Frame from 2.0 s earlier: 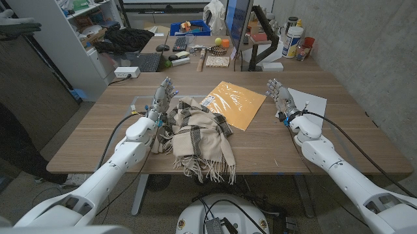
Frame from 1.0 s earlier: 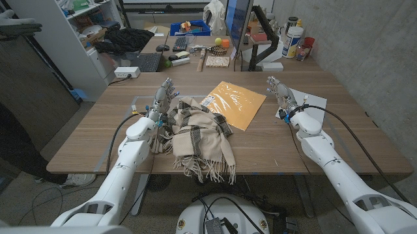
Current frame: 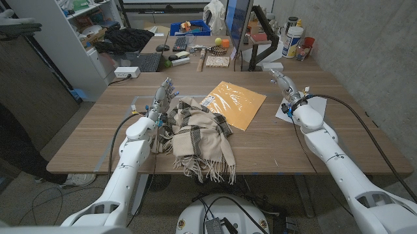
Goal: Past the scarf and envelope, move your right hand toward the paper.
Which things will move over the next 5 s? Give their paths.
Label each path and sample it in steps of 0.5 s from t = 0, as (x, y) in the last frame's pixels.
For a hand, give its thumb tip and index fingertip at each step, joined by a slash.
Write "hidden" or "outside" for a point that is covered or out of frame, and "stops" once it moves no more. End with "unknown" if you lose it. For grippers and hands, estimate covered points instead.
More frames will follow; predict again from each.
robot's right hand: (270, 68) (269, 66) (269, 66) (268, 67) (267, 67) (267, 68) (267, 70) (268, 72) (270, 72) (273, 73) (275, 75)

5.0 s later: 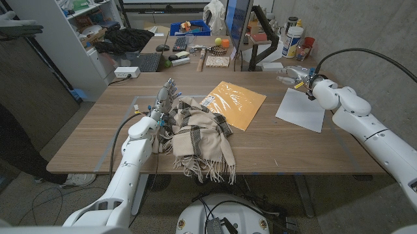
right robot hand: (277, 78)/(277, 72) (278, 79)/(278, 73) (280, 81)/(281, 75) (283, 83)/(283, 77) (285, 86)/(284, 81) (285, 88)/(286, 83) (287, 89)/(287, 85) (288, 91)/(288, 87) (289, 93)/(290, 90) (290, 94)/(291, 92) (291, 95)/(292, 94)

